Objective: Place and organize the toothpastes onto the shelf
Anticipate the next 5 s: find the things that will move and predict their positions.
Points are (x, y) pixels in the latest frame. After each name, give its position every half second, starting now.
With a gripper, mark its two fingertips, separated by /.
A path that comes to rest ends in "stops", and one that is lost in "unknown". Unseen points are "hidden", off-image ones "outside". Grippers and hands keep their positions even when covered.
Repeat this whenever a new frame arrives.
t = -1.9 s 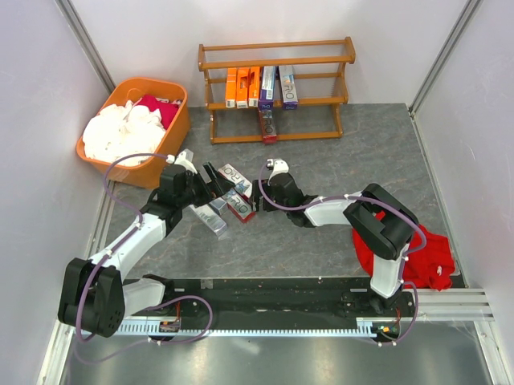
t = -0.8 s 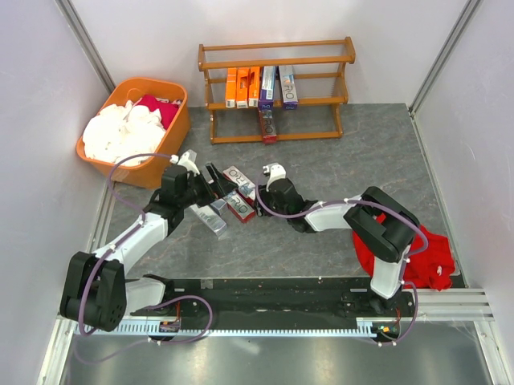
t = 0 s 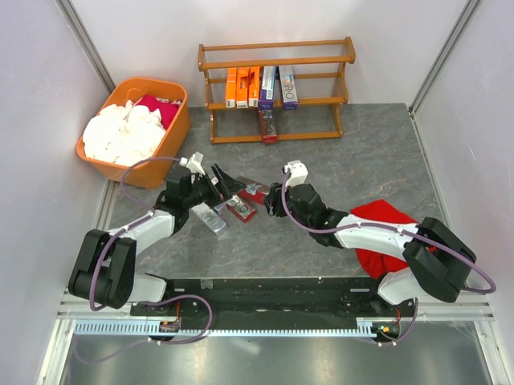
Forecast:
silver and red toothpaste box: (257, 191) (258, 190) (254, 196) (245, 198) (240, 198) (238, 197) (237, 195) (239, 196) (242, 197) (246, 197) (250, 197)
robot's left gripper: (232, 195)/(245, 185) (238, 194)/(248, 184) (245, 197)/(252, 185) (247, 194)/(249, 186) (239, 192)/(242, 185) (236, 190)/(240, 184) (239, 185)/(241, 180) (241, 187)/(242, 181) (245, 194)/(243, 182) (250, 192)/(250, 185) (251, 195)/(249, 181)
robot's right gripper: (263, 199)/(275, 195) (268, 200)/(281, 197) (262, 204)/(274, 201) (255, 212)/(269, 208) (248, 209)/(269, 206) (247, 208)/(258, 212) (248, 217)/(254, 222) (249, 221)/(251, 226) (256, 219)/(260, 220) (255, 217)/(261, 217) (258, 215)/(263, 215)

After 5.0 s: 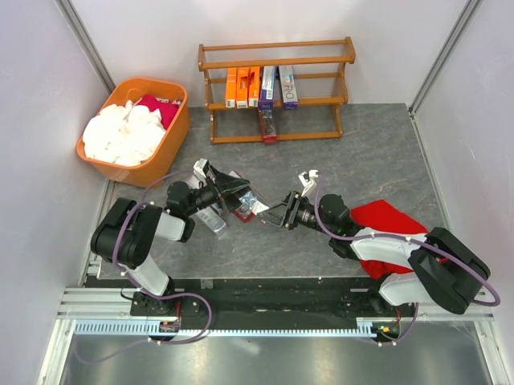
silver and red toothpaste box: (250, 197) (251, 193) (270, 186) (292, 178) (301, 150) (295, 137) (288, 125) (280, 124) stops
robot's left gripper: (251, 195)/(249, 181) (247, 192)/(249, 182) (226, 190)/(240, 181) (216, 189)/(233, 181) (217, 191)/(234, 183) stops
robot's right gripper: (258, 215)/(262, 215) (260, 215)/(265, 215) (276, 206)/(282, 208) (294, 195)/(300, 199) (301, 166)/(306, 171) (292, 143)/(296, 148) (285, 133)/(288, 139) (277, 130)/(280, 139) (280, 136)/(284, 151) (278, 161)/(287, 174) (249, 202)/(269, 201)

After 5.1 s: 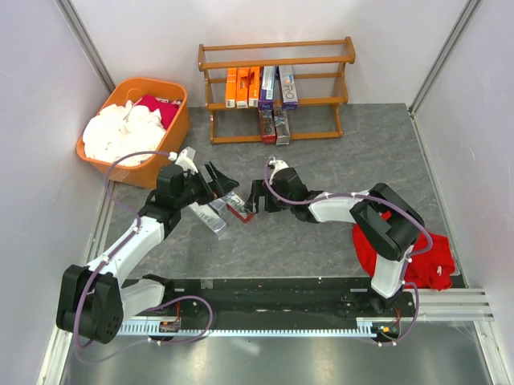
silver and red toothpaste box: (234, 202) (234, 202) (234, 202) (234, 202) (237, 203) (247, 198) (238, 199) (235, 194) stops
robot's left gripper: (221, 190)/(237, 183) (220, 190)/(237, 183) (220, 191)/(237, 183) (220, 191)/(237, 183) (217, 193)/(233, 185) (226, 195)/(239, 186) (233, 194)/(244, 186) (237, 191)/(241, 187) (235, 191)/(238, 187) (236, 187)/(237, 183) (236, 187)/(238, 183)
robot's right gripper: (247, 205)/(267, 203) (233, 217)/(254, 208) (231, 217)/(254, 209) (227, 218)/(248, 212) (239, 219)/(252, 215) (249, 214)/(263, 210) (240, 218)/(253, 213) (234, 218)/(254, 211) (253, 198)/(273, 198) (256, 220)/(264, 224) (249, 220)/(255, 224)

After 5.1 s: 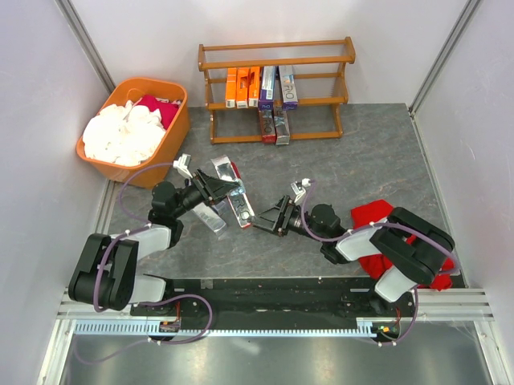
silver and red toothpaste box: (233, 192) (236, 195) (250, 185) (289, 175) (302, 153) (303, 129) (295, 125) stops
robot's left gripper: (237, 187)/(238, 183) (236, 189)/(239, 181) (221, 189)/(232, 179) (209, 194)/(225, 184) (210, 196)/(226, 186) (212, 198)/(228, 188) (213, 199)/(230, 189) (213, 197)/(230, 188) (208, 201)/(226, 191) (205, 203)/(224, 192) (208, 194)/(228, 184)
robot's right gripper: (248, 220)/(253, 224) (247, 219)/(249, 222) (259, 207)/(262, 211) (294, 194)/(298, 199) (305, 169)/(309, 175) (304, 142)/(307, 148) (297, 136)/(300, 142) (296, 139)/(304, 153) (299, 159)/(309, 172) (274, 185)/(291, 190) (272, 189)/(289, 193)

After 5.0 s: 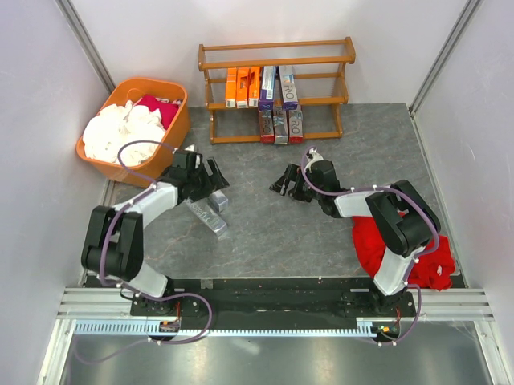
silver toothpaste box: (210, 192) (214, 188) (226, 180) (238, 171) (245, 167) (244, 169) (245, 169) (237, 180) (231, 189) (230, 192) (230, 193)
robot's left gripper: (208, 194)/(228, 185) (216, 195)/(226, 190) (223, 187)/(231, 184) (239, 177)/(243, 176) (242, 175)/(245, 175) (241, 178)/(243, 177) (244, 178)/(245, 177) (239, 176)/(242, 173) (239, 178)/(242, 177) stops
robot's right gripper: (272, 188)/(289, 193) (272, 191)/(289, 195) (267, 204)/(280, 211) (252, 198)/(256, 205) (244, 200)/(246, 206) (244, 197)/(246, 204) (238, 189)/(239, 194) (234, 203)/(235, 204) (238, 211)/(240, 209) (251, 220)/(260, 216) (248, 212)/(254, 209)

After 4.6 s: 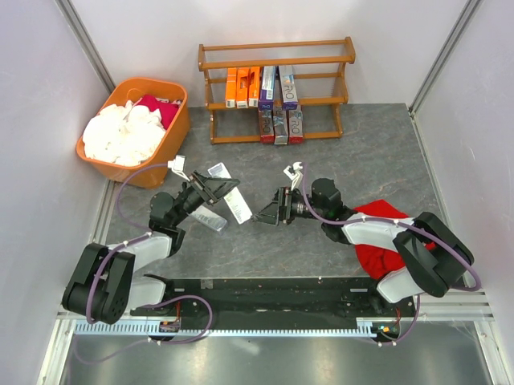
silver toothpaste box: (230, 193) (230, 193) (229, 192) (238, 187) (277, 175) (311, 162) (314, 142) (309, 119) stops
robot's left gripper: (237, 181)/(238, 179) (238, 181)/(238, 178) (238, 181)/(237, 178) (235, 180)/(237, 176) (207, 175)/(222, 169) (210, 185)/(227, 177) (213, 187)/(229, 178) (214, 188)/(230, 180) (213, 186)/(230, 177) (198, 206)/(221, 196) (192, 216)/(216, 207)
robot's right gripper: (252, 218)/(261, 216) (246, 214)/(251, 211) (245, 214)/(247, 213) (247, 209)/(249, 209) (280, 193)/(285, 196) (315, 179)/(319, 184) (316, 156)/(319, 161) (312, 129)/(315, 135) (314, 129)/(322, 144) (322, 153)/(332, 167) (317, 167)/(329, 180)

